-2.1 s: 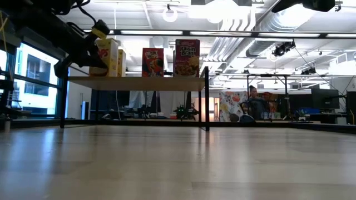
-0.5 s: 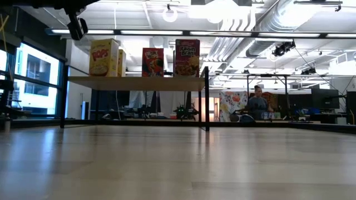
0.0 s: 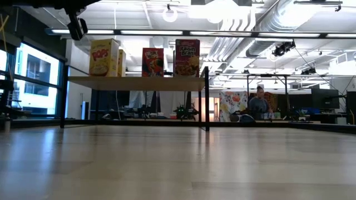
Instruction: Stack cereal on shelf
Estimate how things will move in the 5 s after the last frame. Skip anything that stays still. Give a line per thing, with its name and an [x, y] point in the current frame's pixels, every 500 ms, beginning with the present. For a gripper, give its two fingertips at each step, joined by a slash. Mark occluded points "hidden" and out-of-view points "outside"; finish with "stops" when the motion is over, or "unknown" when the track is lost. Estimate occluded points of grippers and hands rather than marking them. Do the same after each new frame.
red Froot Loops cereal box: hidden hidden hidden hidden hidden hidden hidden hidden hidden [328, 134] [245, 134]
robot's left gripper: outside outside [112, 0]/[112, 0] [112, 1]/[112, 1] [112, 1]/[112, 1] [112, 1]/[112, 1] [112, 1]/[112, 1] [112, 1]/[112, 1] outside [124, 15]/[124, 15] [141, 46]/[141, 46]
robot's right gripper: outside outside outside outside outside outside outside outside outside outside [252, 110]/[252, 110]

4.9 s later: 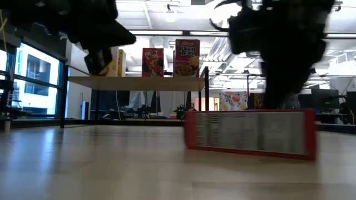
red Froot Loops cereal box: [250, 134] [224, 132] [228, 133] [234, 131] [246, 122] [255, 105] [221, 92] [213, 95] stops
robot's left gripper: [136, 40]/[136, 40] [157, 95]/[157, 95] [170, 131]/[170, 131] [182, 128]/[182, 128] [192, 112]/[192, 112] [212, 70]/[212, 70] [219, 40]/[219, 40] [221, 45]/[221, 45] [209, 13]/[209, 13] outside outside
robot's right gripper: [271, 119]/[271, 119] [291, 80]/[291, 80] [313, 115]/[313, 115] [297, 142]/[297, 142] [294, 143]/[294, 143] [287, 144]/[287, 144] [243, 130]/[243, 130] [248, 123]/[248, 123] [285, 81]/[285, 81] [241, 10]/[247, 22] outside/[229, 16]

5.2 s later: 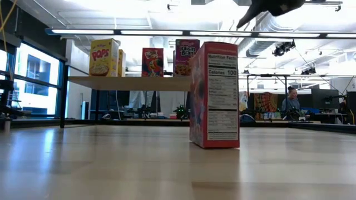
red Froot Loops cereal box: [215, 95] [215, 95] [215, 95] [215, 89] [217, 80] [198, 59] [151, 21] [165, 34] [166, 47] [165, 53] [161, 55]
robot's right gripper: [212, 0]/[238, 27] [186, 34]/[220, 46] [192, 63]/[228, 69] [192, 86]/[230, 89] [203, 87]/[228, 88] [183, 40]/[198, 47] [148, 12]/[155, 20] [162, 27]/[168, 31] [161, 39]/[167, 43] [162, 45]/[168, 49] [159, 48]/[165, 51]

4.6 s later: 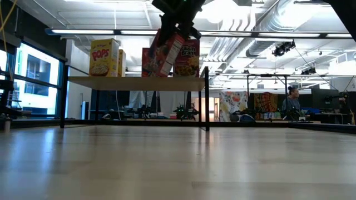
red Froot Loops cereal box: [165, 54] [160, 55] [155, 56] [150, 57] stops
robot's right gripper: [160, 47]/[167, 50] [158, 47]/[164, 51] [152, 43]/[164, 50] [149, 41]/[162, 49] [150, 30]/[162, 39] [147, 5]/[153, 15] [149, 46]/[149, 46] [146, 51]/[146, 51] [157, 59]/[157, 59] [159, 58]/[159, 58] [167, 56]/[167, 56]

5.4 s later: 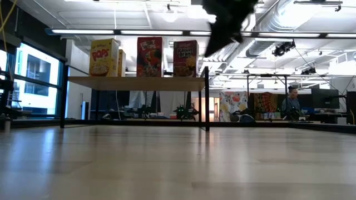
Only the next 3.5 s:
robot's left gripper: outside outside [94, 5]/[94, 5] [88, 20]/[88, 20] [91, 43]/[91, 43] stops
robot's right gripper: [202, 57]/[202, 57] [225, 26]/[225, 26] [231, 19]/[231, 19] [233, 13]/[233, 13] outside outside [294, 19]/[294, 19] [294, 41]/[294, 41]

